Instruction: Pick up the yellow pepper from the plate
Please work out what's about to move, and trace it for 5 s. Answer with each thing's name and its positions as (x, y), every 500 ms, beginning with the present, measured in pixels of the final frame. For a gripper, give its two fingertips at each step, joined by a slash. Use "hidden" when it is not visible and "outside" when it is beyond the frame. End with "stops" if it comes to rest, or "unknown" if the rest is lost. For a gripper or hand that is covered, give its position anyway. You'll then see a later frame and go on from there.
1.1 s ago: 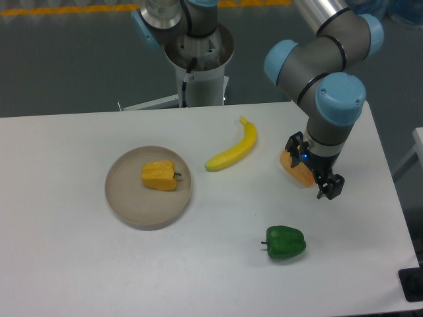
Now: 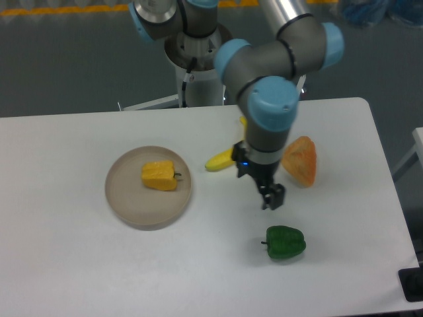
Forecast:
yellow bell pepper: (160, 176) (160, 176) (160, 176) (160, 176) (160, 176) (160, 176) (160, 177) (168, 179) (204, 176) (275, 173) (296, 172)
gripper: (265, 206)/(242, 177) (217, 201)/(199, 171) (197, 202)/(182, 171) (176, 207)/(164, 175) (163, 201)/(157, 170) (158, 186)/(154, 156) (161, 189)/(158, 166) (162, 185)/(161, 178) (197, 179)/(194, 172) (280, 175)/(274, 170) (300, 173)/(298, 170)

